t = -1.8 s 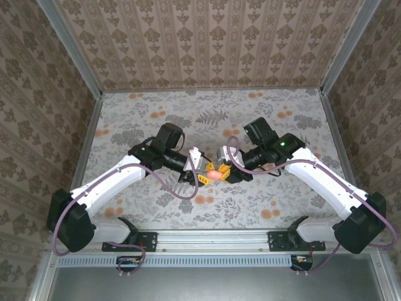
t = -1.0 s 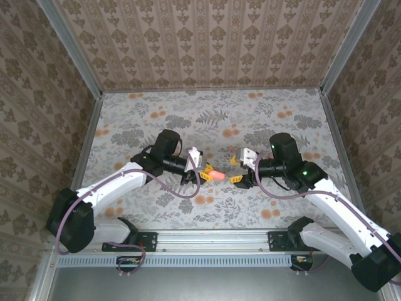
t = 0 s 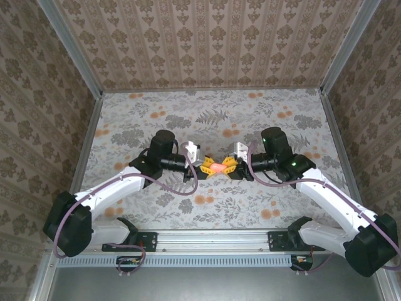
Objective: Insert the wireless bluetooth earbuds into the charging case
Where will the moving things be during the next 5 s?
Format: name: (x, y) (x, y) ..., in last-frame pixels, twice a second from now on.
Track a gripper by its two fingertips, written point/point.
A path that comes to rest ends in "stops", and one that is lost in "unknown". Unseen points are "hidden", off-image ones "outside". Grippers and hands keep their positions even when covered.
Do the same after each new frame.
pink charging case: (218, 167) (217, 166) (217, 168) (216, 168) (216, 167) (215, 166) (208, 166) (202, 165) stops
robot's left gripper: (216, 168)/(215, 172) (215, 168)/(214, 179) (215, 168)/(214, 178) (215, 168)/(214, 173) (214, 167)/(214, 171) (213, 170)/(213, 174) (203, 169)/(204, 173) (200, 169)/(202, 172) stops
robot's right gripper: (222, 171)/(222, 166) (222, 169)/(221, 164) (221, 170)/(221, 166) (220, 170)/(220, 166) (222, 167)/(222, 158) (224, 159)/(225, 149) (226, 151)/(231, 144) (229, 146)/(238, 144) (228, 145)/(237, 145) (228, 147)/(236, 146) (228, 149)/(235, 149)

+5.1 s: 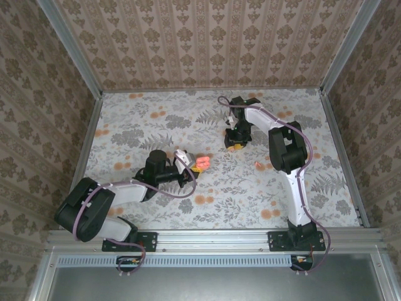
pink charging case: (203, 162) (203, 162) (203, 162) (203, 161) (203, 161) (205, 160) (210, 155) (215, 147) (217, 142) (217, 140) (216, 138)
robot's left gripper: (200, 166)/(202, 169) (201, 166)/(202, 169) (201, 165)/(202, 168) (201, 165)/(202, 168) (200, 165)/(202, 168) (201, 166)/(203, 169) (210, 160)/(211, 162) (215, 151)/(217, 153) (216, 146)/(218, 149) stops
robot's right gripper: (229, 149)/(235, 149) (230, 149)/(233, 149) (229, 149)/(235, 149) (227, 149)/(233, 148) (229, 149)/(233, 149) (230, 151)/(234, 151) (231, 141)/(233, 141) (231, 135)/(233, 135) (220, 136)/(222, 136) (217, 138)/(219, 138) (215, 138)/(217, 138)

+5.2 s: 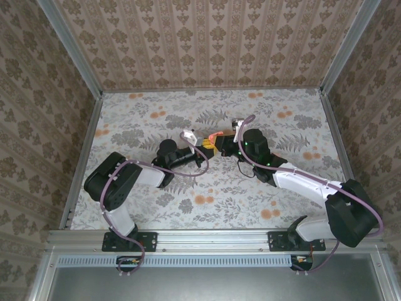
pink charging case: (216, 138) (216, 138) (217, 138) (217, 138) (218, 139) (217, 139) (217, 139) (216, 139) (214, 139) (208, 146) (206, 149)
robot's left gripper: (216, 144)/(218, 146) (216, 143)/(218, 146) (216, 143)/(218, 146) (216, 143)/(218, 146) (217, 144)/(218, 147) (216, 144)/(218, 146) (216, 144)/(218, 147) (216, 144)/(218, 147) (214, 145)/(216, 147) (207, 150)/(209, 153) (205, 154)/(206, 157)
robot's right gripper: (215, 138)/(217, 137) (214, 138)/(216, 138) (214, 139)/(216, 139) (214, 140)/(217, 139) (213, 142)/(218, 140) (212, 143)/(220, 140) (211, 144)/(220, 140) (212, 143)/(223, 138) (218, 141)/(228, 138) (232, 141)/(243, 141) (232, 154)/(242, 154)

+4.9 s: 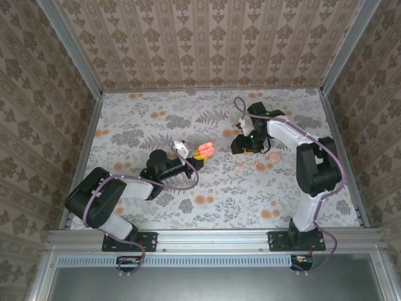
robot's right gripper: (234, 153)/(243, 153) (230, 157)/(239, 157) (233, 165)/(241, 165) (232, 171)/(241, 170) (236, 164)/(244, 162) (234, 166)/(241, 159) (237, 170)/(242, 164) (237, 170)/(241, 165) (238, 168)/(240, 165) (234, 152)/(237, 151) (223, 141)/(225, 140)

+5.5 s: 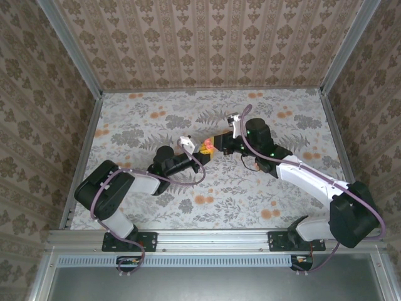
robot's right gripper: (212, 138)/(214, 138) (208, 140)/(210, 139) (206, 140)/(209, 139) (208, 142)/(211, 141) (207, 142)/(213, 140) (209, 140)/(217, 138) (215, 142)/(221, 141) (213, 146)/(218, 147) (211, 145)/(216, 146) (209, 145)/(214, 146) (208, 145)/(211, 146)

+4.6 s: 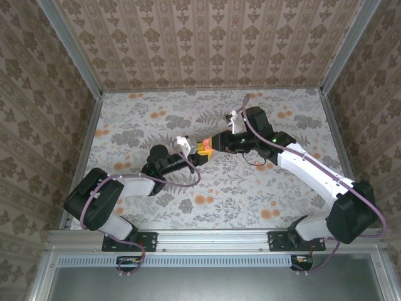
pink charging case: (211, 143) (210, 144) (210, 149) (207, 154) stops
pink earbud: (208, 147) (207, 148) (207, 152) (205, 158) stops
robot's left gripper: (210, 148)/(212, 151) (210, 149)/(212, 152) (208, 154)/(210, 157) (205, 158)/(207, 161) stops
robot's right gripper: (209, 145)/(213, 145) (208, 145)/(211, 146) (217, 145)/(221, 146) (247, 157)/(254, 157) (251, 164)/(260, 162) (250, 164)/(260, 162) (250, 167)/(259, 165) (254, 161)/(263, 160) (251, 163)/(260, 162) (251, 166)/(259, 165) (253, 167)/(258, 166)

